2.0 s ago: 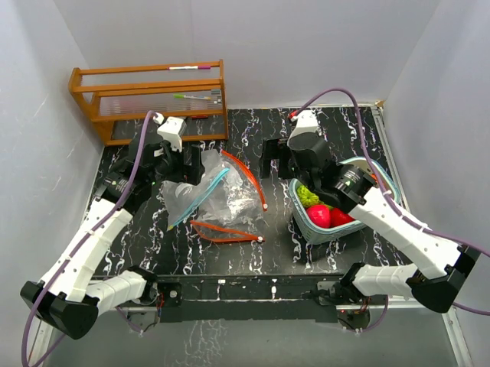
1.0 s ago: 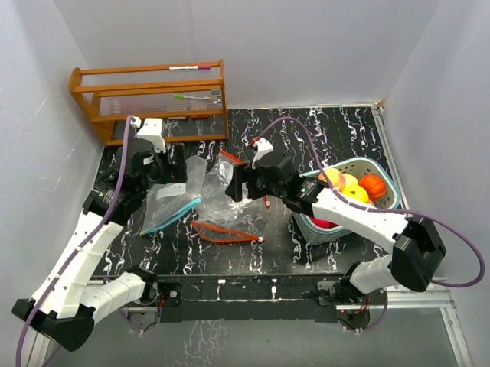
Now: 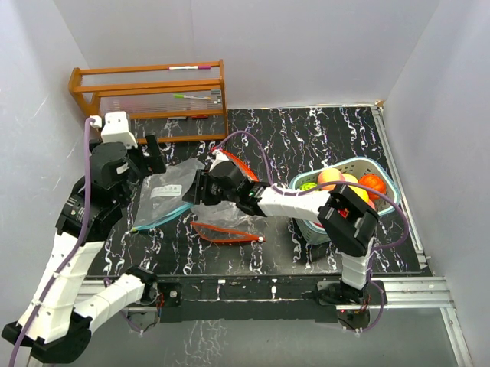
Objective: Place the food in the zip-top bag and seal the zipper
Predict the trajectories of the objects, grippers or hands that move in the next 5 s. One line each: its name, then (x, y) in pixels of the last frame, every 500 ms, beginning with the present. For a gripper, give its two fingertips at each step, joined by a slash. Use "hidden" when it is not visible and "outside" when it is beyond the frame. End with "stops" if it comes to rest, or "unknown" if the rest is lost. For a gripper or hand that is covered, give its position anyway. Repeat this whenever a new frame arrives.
clear bag with blue zipper: (165, 195) (162, 194) (160, 194) (159, 192) (167, 185) (218, 158) (254, 153) (255, 141) (252, 144) (250, 144) (248, 144)
robot's left gripper: (123, 153)/(157, 149) (120, 154)/(155, 151) (122, 155)/(157, 152) (122, 155)/(157, 152) (121, 155)/(156, 152) (149, 155)/(179, 163) (191, 173)/(204, 167) (213, 164)/(208, 151) (217, 142)/(209, 130) (223, 145)/(218, 135) (225, 145)/(223, 141)
robot's right gripper: (184, 197)/(194, 198) (182, 198)/(191, 199) (176, 199)/(191, 199) (179, 205)/(184, 205) (181, 191)/(182, 191) (238, 143)/(240, 143) (270, 151)/(272, 152) (272, 135)/(273, 135) (263, 136)/(264, 136) (260, 137)/(261, 137) (258, 137)/(259, 137)

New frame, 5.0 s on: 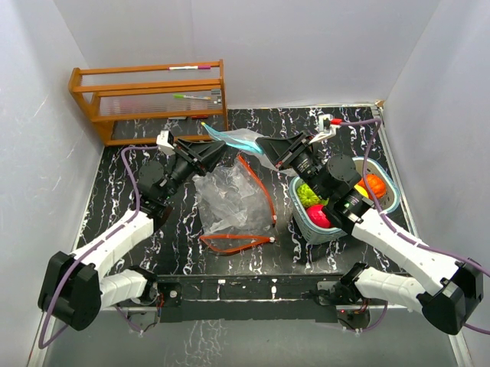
clear bag with blue zipper: (248, 144) (247, 143) (250, 148) (248, 147) (250, 150) (250, 151) (249, 153) (246, 149) (248, 154) (251, 162) (243, 153)
robot's left gripper: (225, 145)/(224, 141) (230, 147)/(230, 146) (234, 152)/(231, 145) (228, 159)/(224, 152) (229, 156)/(224, 149) (230, 154)/(226, 147) (231, 147)/(227, 141) (230, 144)/(230, 144) (238, 150)/(238, 150) (239, 165)/(239, 165) (233, 147)/(233, 148)
robot's right gripper: (258, 137)/(259, 137) (259, 138)/(260, 138) (259, 140)/(260, 140) (260, 139)/(261, 139) (258, 141)/(259, 141) (257, 141)/(259, 141) (256, 143)/(257, 143) (256, 143)/(257, 143) (265, 164)/(279, 164) (265, 169)/(283, 165) (249, 171)/(262, 167)

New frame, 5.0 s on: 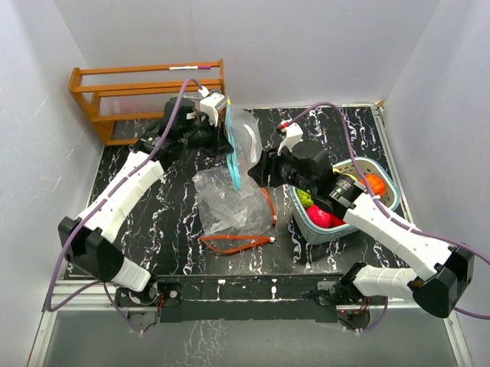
clear bag with blue zipper: (243, 153) (242, 162) (245, 161) (244, 161) (241, 159) (230, 157) (236, 131) (254, 156) stops
clear bag with orange zipper: (235, 198) (237, 200) (238, 199) (238, 199) (238, 199) (236, 198) (236, 197) (230, 197) (222, 197) stops
clear labelled bag with orange zipper: (235, 217) (234, 220) (234, 220) (234, 220) (233, 220) (231, 221) (231, 221) (228, 223) (223, 225) stops
robot's left gripper: (233, 149)/(233, 149) (240, 157)/(240, 157) (244, 154)/(244, 154) (238, 159)/(238, 159) (213, 160)/(213, 160) (210, 155)/(210, 155) (232, 127)/(232, 127) (250, 164)/(250, 164) (254, 163)/(254, 163) (258, 158)/(258, 158) (257, 159)/(258, 159)
robot's right gripper: (249, 171)/(261, 167) (236, 173)/(252, 168) (242, 167)/(248, 166) (253, 166)/(255, 166) (276, 160)/(278, 160) (282, 167)/(297, 169) (306, 166)/(333, 174) (328, 176)/(357, 190) (345, 181)/(376, 197) (347, 190)/(374, 209) (349, 193)/(370, 209)

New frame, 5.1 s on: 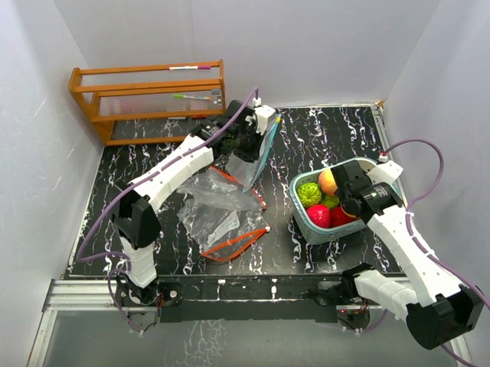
clear bag with blue zipper: (252, 154) (254, 152) (257, 150) (263, 138) (261, 133) (261, 149) (261, 157) (261, 157) (258, 157) (251, 158) (249, 160)
round yellow fruit: (352, 203) (327, 186) (303, 171) (280, 171) (276, 167) (277, 164) (276, 165) (271, 169) (271, 170) (276, 166) (279, 160)
robot's left gripper: (257, 158)/(257, 158) (257, 157)/(257, 157) (264, 155)/(264, 155) (269, 149)/(269, 149) (262, 134)/(263, 134) (257, 147)/(257, 147) (257, 162)/(257, 163) (261, 161)/(261, 161) (258, 162)/(258, 162) stops
robot's right gripper: (350, 194)/(370, 209) (352, 172)/(375, 189) (290, 161)/(309, 167) (261, 161)/(276, 161) (266, 160)/(283, 162) (267, 155)/(284, 156) (259, 168)/(274, 167) (252, 171)/(267, 170) (265, 163)/(285, 166) (270, 158)/(291, 163) (269, 152)/(289, 156)

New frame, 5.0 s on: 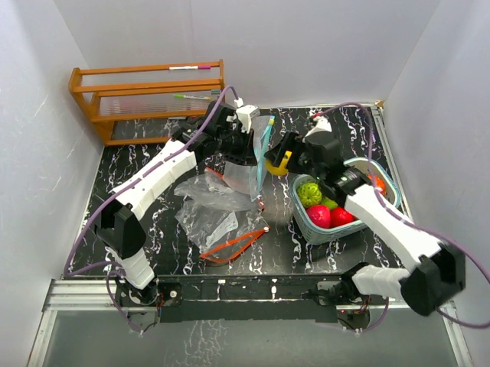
clear bag with blue zipper: (248, 161) (251, 158) (244, 157) (233, 156) (232, 170) (232, 174) (231, 171) (233, 166) (237, 160) (248, 152) (253, 153)
round yellow fruit: (279, 162) (270, 160) (261, 163) (261, 159) (271, 162) (276, 159) (257, 170) (255, 172) (257, 169) (268, 160) (272, 160)
robot's left gripper: (256, 163)/(256, 163) (256, 162)/(256, 162) (251, 158)/(251, 158) (250, 155)/(251, 155) (252, 163)/(252, 163) (241, 169)/(241, 169) (241, 167)/(242, 167) (242, 165)/(242, 165) (246, 164)/(246, 165) (250, 149)/(250, 149) (260, 161)/(260, 161)
robot's right gripper: (268, 154)/(288, 159) (253, 158)/(267, 158) (250, 156)/(263, 156) (250, 154)/(267, 157) (259, 155)/(277, 160) (266, 154)/(283, 154) (240, 173)/(251, 168) (244, 170)/(260, 170) (241, 160)/(259, 164) (246, 148)/(267, 156) (265, 161)/(288, 163)

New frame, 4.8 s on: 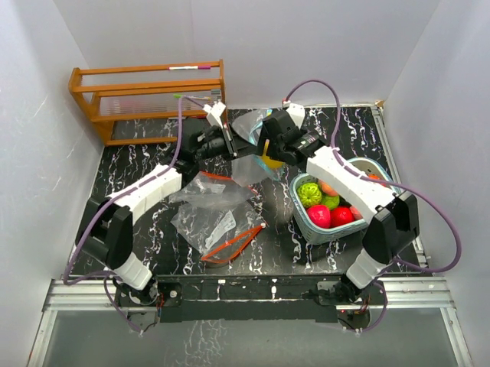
clear bag with blue zipper: (253, 148) (252, 158) (250, 167) (242, 166) (240, 172) (245, 175) (244, 177) (233, 183) (231, 186) (234, 187) (247, 177)
clear bag with orange zipper: (212, 196) (212, 198) (212, 200) (206, 202) (201, 205) (200, 205) (193, 206) (177, 210) (169, 211) stops
clear labelled bag with orange zipper: (217, 228) (216, 230) (214, 232) (208, 236) (203, 241) (201, 243) (197, 247) (186, 255) (181, 258) stops
round yellow fruit: (273, 155) (271, 166) (269, 177) (263, 176) (258, 155) (258, 158) (257, 169) (251, 175) (245, 182) (239, 190) (246, 189)
robot's left gripper: (260, 150)/(260, 150) (257, 168)/(257, 168) (254, 170)/(254, 170) (247, 168)/(247, 168) (246, 174)/(247, 174) (249, 170)/(249, 170) (243, 161)/(243, 161) (237, 174)/(237, 174) (235, 180)/(235, 180) (236, 181)/(236, 180) (240, 160)/(240, 160)
robot's right gripper: (261, 149)/(285, 155) (264, 167)/(287, 168) (259, 173)/(281, 176) (252, 169)/(274, 175) (249, 147)/(269, 155) (246, 156)/(265, 160) (244, 161)/(262, 163) (243, 175)/(263, 178) (234, 171)/(256, 174) (230, 169)/(255, 173) (252, 148)/(278, 153)

